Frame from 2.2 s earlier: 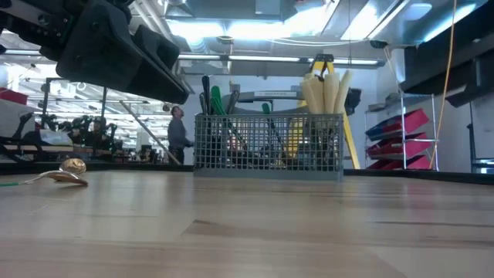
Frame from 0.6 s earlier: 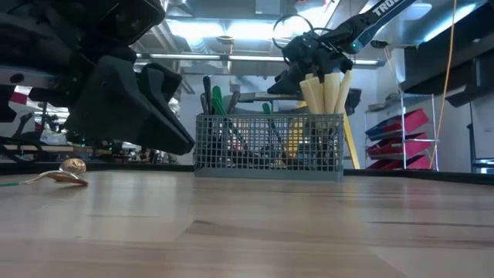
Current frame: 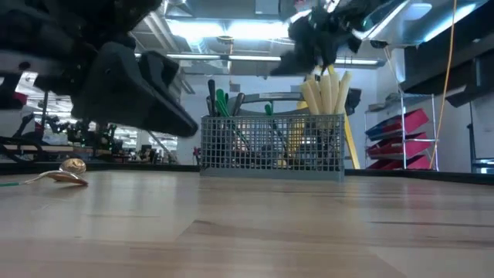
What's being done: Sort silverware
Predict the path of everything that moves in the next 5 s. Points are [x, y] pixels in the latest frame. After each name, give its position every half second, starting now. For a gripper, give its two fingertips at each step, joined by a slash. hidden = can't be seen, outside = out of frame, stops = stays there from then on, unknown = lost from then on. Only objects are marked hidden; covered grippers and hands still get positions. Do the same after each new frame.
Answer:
green-handled gold spoon: [32, 180] [32, 180] [32, 180] [32, 180] [32, 180] [33, 180] [33, 180] [35, 180] [44, 179] [68, 154] hidden
robot's left gripper: [194, 131]/[193, 132] [151, 51]/[150, 51] [116, 102]/[116, 102] [75, 153]/[75, 153] [51, 171]/[57, 166] [59, 166]/[65, 161] [29, 155]/[36, 150] [20, 188]/[26, 188] [30, 187]/[30, 187] [125, 124]/[125, 124] [231, 55]/[231, 55]
robot's right gripper: [272, 74]/[270, 74] [261, 25]/[255, 24] [241, 23]/[235, 21] [245, 20]/[238, 21] [253, 30]/[246, 30] [256, 32]/[249, 33] [256, 32]/[249, 34] [261, 38]/[254, 39] [268, 47]/[261, 48] [327, 69]/[317, 68] [339, 78]/[338, 78]

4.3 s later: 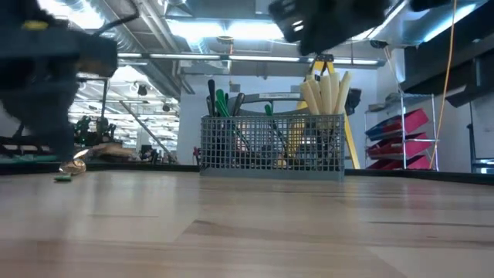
robot's left gripper: [74, 161]/[74, 161] [188, 80]/[188, 80] [283, 29]/[283, 29] outside outside outside outside outside outside outside [252, 30]/outside
robot's right gripper: [312, 52]/[302, 54] [340, 73]/[337, 71] [343, 95]/[343, 95] [345, 18]/[342, 17] outside outside outside outside outside outside outside

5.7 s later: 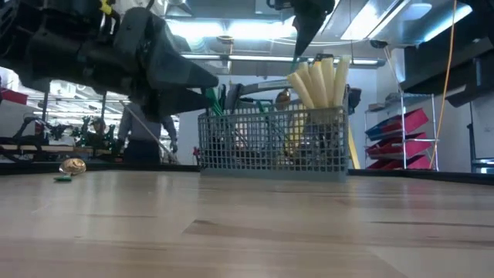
green-handled gold spoon: [293, 69] [287, 57] [282, 42] [291, 61] [288, 90] [283, 130] [278, 133] stops
green-handled gold spoon: [70, 170] [70, 170] [70, 170] [70, 170] [70, 170] [70, 170] [70, 170] [70, 170] [70, 170] [72, 170] [86, 171]
robot's left gripper: [214, 103]/[217, 85] [209, 106]/[213, 90] [208, 109]/[212, 94] [206, 114]/[211, 98] [202, 124]/[207, 112] [202, 125]/[207, 112] [201, 107]/[213, 95] [143, 102]/[163, 92] [114, 134]/[135, 124] [81, 161]/[106, 153] [79, 178]/[104, 174]
robot's right gripper: [299, 55]/[299, 55] [297, 50]/[297, 50] [309, 18]/[309, 18] [299, 40]/[299, 40] [297, 66]/[297, 66] [313, 89]/[313, 90] [282, 35]/[281, 44] outside outside stops

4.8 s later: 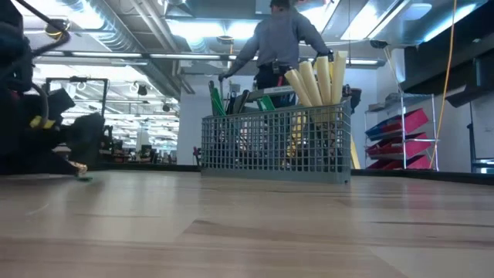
green-handled gold spoon: [77, 171] [100, 171] [100, 171] [100, 171] [100, 171] [100, 171] [100, 171] [96, 171] [127, 128] [130, 85] [125, 44]
robot's left gripper: [78, 174]/[104, 168] [79, 178]/[105, 173] [77, 138]/[87, 151] [109, 132]/[117, 134] [95, 168]/[95, 175] [108, 164]/[110, 167] [97, 177]/[97, 179] [95, 181]/[95, 181] [138, 136]/[138, 136] [149, 62]/[149, 62] [143, 26]/[143, 26]
robot's right gripper: outside outside outside outside outside outside outside outside outside outside/[322, 1] [291, 13]/[279, 13]

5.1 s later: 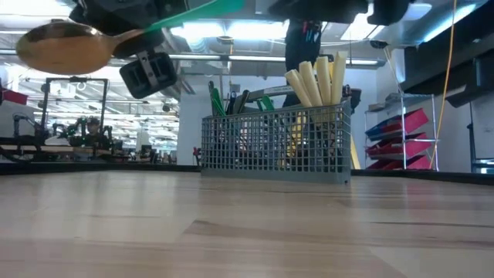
green-handled gold spoon: [123, 36] [128, 33] [127, 34] [129, 34] [128, 35] [129, 34] [128, 24] [169, 10] [212, 0] [248, 53] [260, 91]
robot's left gripper: [144, 30]/[144, 30] [148, 27]/[148, 27] [149, 28]/[149, 28] [151, 28]/[151, 28] [150, 30]/[150, 30] [149, 30]/[149, 30] [147, 22]/[145, 16] outside [169, 13]/[168, 0] [157, 89]/[163, 89] [163, 128]/[168, 131]
robot's right gripper: [285, 13]/[272, 12] [262, 1]/[248, 2] outside outside [227, 6]/[223, 5] [227, 1]/[225, 1] [230, 3]/[230, 3] outside outside [277, 39]/[277, 39] [282, 51]/[282, 51]

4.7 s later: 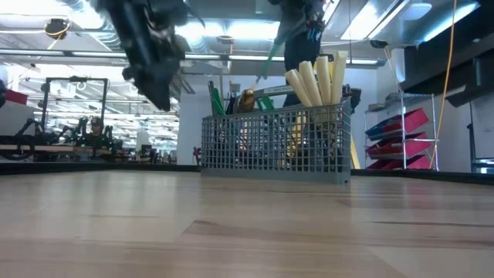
green-handled gold spoon: [262, 75] [259, 102] [255, 130] stops
robot's left gripper: [162, 109]/[167, 110] [166, 130]/[172, 133] [169, 131]/[174, 134] [190, 118]/[195, 118] [187, 73]/[188, 67] [172, 24]/[167, 15] [171, 48]/[168, 41] [157, 63]/[153, 56] [155, 63]/[150, 57] [155, 65]/[151, 58] [143, 115]/[138, 112]
robot's right gripper: [277, 43]/[277, 43] [277, 62]/[277, 62] [261, 60]/[263, 62] [255, 19]/[255, 32] outside/[282, 1] outside [407, 30]/[385, 44] [416, 52]/[392, 64] [442, 33]/[415, 47] [424, 59]/[421, 60] [423, 61]/[416, 64]

